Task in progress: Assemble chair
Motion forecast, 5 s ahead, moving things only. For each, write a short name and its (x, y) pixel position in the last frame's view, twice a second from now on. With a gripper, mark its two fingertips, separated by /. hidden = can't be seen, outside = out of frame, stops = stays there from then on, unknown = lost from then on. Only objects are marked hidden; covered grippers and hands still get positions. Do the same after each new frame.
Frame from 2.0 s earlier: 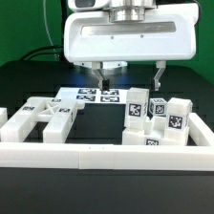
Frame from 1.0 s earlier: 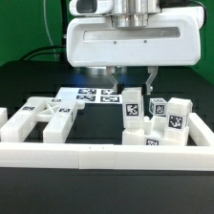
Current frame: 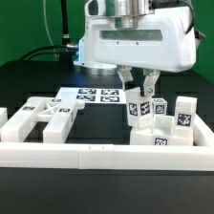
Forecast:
white chair leg: (139, 109) (143, 110) (146, 111) (146, 111) (147, 111) (145, 111) (145, 111) (150, 110) (152, 111) stops
white chair seat: (162, 133) (163, 133) (165, 133) (165, 133) (165, 133) (165, 133) (165, 133) (170, 132) stops
white chair leg: (185, 118) (186, 118) (188, 118) (188, 118) (188, 118) (188, 118) (188, 118) (193, 115) stops
gripper: (133, 92)/(145, 95) (137, 93)/(145, 96) (129, 93)/(160, 97) (128, 96)/(167, 97) (126, 98)/(166, 96) (132, 100)/(155, 98) (135, 99)/(153, 99) (144, 98)/(159, 100) (150, 99)/(161, 102) (152, 99)/(159, 103) (139, 99)/(167, 105)

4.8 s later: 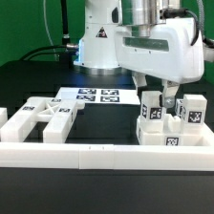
gripper: (145, 97)/(165, 105) (136, 100)/(169, 106) (135, 102)/(175, 103) (136, 103)/(169, 102) (143, 103)/(160, 102) (144, 103)/(162, 104) (148, 101)/(159, 105) (144, 100)/(162, 107) (137, 101)/(172, 106) (132, 103)/(172, 104) (129, 106)/(168, 104)

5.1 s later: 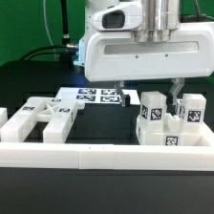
gripper: (132, 106)/(164, 104) (139, 105)/(157, 105) (142, 104)/(159, 106) (145, 104)/(157, 108) (143, 103)/(158, 110) (135, 102)/(171, 107) (131, 104)/(172, 105) (135, 105)/(168, 105) (142, 105)/(160, 105) (142, 104)/(157, 107) (142, 103)/(151, 108)

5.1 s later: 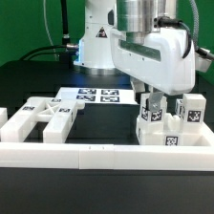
white chair leg: (152, 113) (152, 113) (152, 113) (152, 113) (151, 113) (146, 113) (143, 113) (138, 113) stops
white chair seat: (169, 131) (169, 131) (169, 131) (169, 131) (168, 131) (165, 132) (162, 132) (159, 133) stops
white chair leg: (193, 114) (193, 114) (193, 114) (193, 114) (192, 114) (188, 116) (185, 117) (181, 119) stops
gripper: (142, 103)/(151, 108) (138, 101)/(164, 111) (133, 102)/(170, 107) (128, 106)/(169, 105) (133, 106)/(165, 104) (140, 106)/(157, 105) (136, 105)/(153, 106) (129, 104)/(146, 106) (122, 81)/(159, 84) (119, 85)/(156, 88) (126, 100)/(161, 104)

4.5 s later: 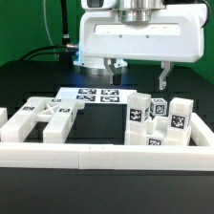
white chair leg: (138, 113) (138, 113) (138, 113) (138, 113) (131, 111) (123, 109) (120, 111) stops
white chair seat: (158, 133) (158, 133) (158, 133) (158, 133) (152, 132) (146, 128) (141, 134) stops
white chair leg: (180, 119) (180, 119) (180, 119) (180, 119) (172, 116) (164, 110) (154, 120) stops
gripper: (119, 85)/(156, 88) (126, 100)/(161, 104) (125, 114)/(158, 119) (127, 120)/(161, 125) (133, 122)/(152, 125) (136, 122)/(149, 124) (124, 91)/(126, 91) (118, 89)/(127, 90) (108, 93)/(143, 95) (109, 93)/(140, 98) (109, 98)/(138, 103)

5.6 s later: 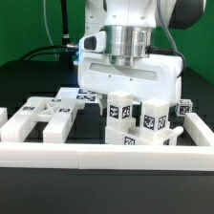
white chair leg: (120, 111) (120, 111) (117, 110) (118, 101) (113, 89) (109, 84) (108, 94) (102, 101) (101, 109) (102, 118) (102, 118)
white chair seat: (141, 134) (141, 134) (139, 132) (140, 122) (137, 108) (135, 98) (134, 98) (137, 98) (136, 104) (136, 110) (136, 110)
white chair leg: (154, 120) (154, 120) (152, 119) (155, 109) (153, 96) (150, 88) (148, 96) (115, 108) (114, 117) (119, 131) (119, 131)
gripper: (109, 117)/(138, 124) (104, 124)/(132, 132) (116, 126)/(125, 128) (126, 109)/(128, 109) (117, 96)/(119, 96) (111, 89)/(113, 89) (110, 88)/(112, 88) (101, 89)/(103, 89) (100, 96)/(101, 97) (90, 97)/(108, 99) (70, 101)/(100, 105)

